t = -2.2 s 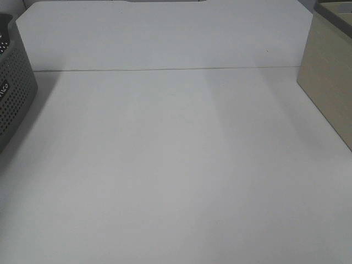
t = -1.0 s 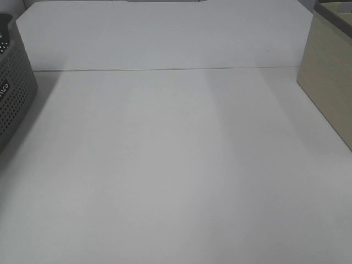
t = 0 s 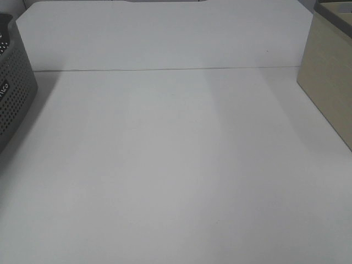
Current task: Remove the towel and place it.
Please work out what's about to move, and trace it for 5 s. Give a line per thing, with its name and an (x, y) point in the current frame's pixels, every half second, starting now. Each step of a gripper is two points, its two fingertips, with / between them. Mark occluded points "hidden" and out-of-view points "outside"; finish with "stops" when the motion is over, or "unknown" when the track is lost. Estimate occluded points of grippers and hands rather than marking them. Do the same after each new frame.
blue towel: hidden hidden hidden hidden hidden hidden hidden (44, 38) (68, 46) (94, 54) (104, 59)
right gripper: outside outside outside outside outside outside outside outside outside (310, 67)/(342, 55) (247, 94)/(274, 80)

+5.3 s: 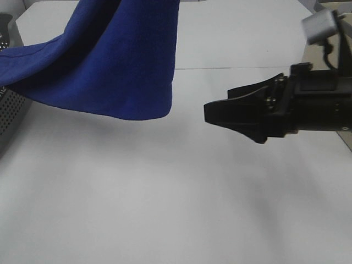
blue towel: (107, 61) (108, 62) (107, 59) (110, 62) (121, 65) (192, 79) (221, 80) (222, 84) (214, 82) (200, 74) (187, 67)
right gripper: (205, 113)/(228, 96) (174, 99)/(196, 84) (147, 95)/(172, 80) (141, 103)/(149, 98) (160, 109)/(163, 105) (265, 72)/(263, 65) outside outside outside outside outside

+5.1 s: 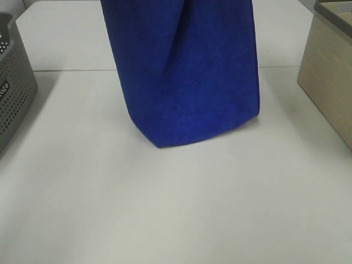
blue towel: (185, 66) (155, 46) (141, 42) (145, 46) (162, 46) (167, 40) (159, 38) (153, 40) (160, 41) (168, 44) (173, 50)

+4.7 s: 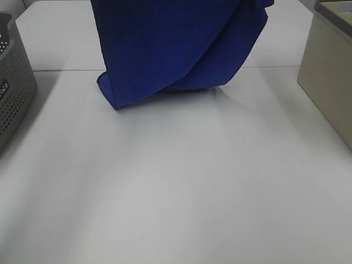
blue towel: (172, 45) (174, 53) (182, 66) (184, 84) (182, 78) (182, 41) (180, 31) (186, 38) (190, 59) (185, 100) (184, 140)
left gripper: outside outside outside outside outside outside outside outside outside (57, 101)/(61, 102) (40, 183)/(46, 185)
right gripper: outside outside outside outside outside outside outside outside (279, 35)/(283, 34) (291, 109)/(296, 108) (302, 193)/(309, 192)

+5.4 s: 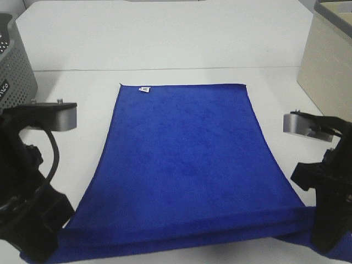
blue towel: (186, 170) (190, 179) (194, 187) (194, 188) stops
left gripper: (35, 259)/(42, 261) outside outside outside outside outside outside outside outside outside (59, 255)/(93, 263)
right gripper: (319, 250)/(326, 250) outside outside outside outside outside outside outside outside outside (292, 226)/(331, 230)

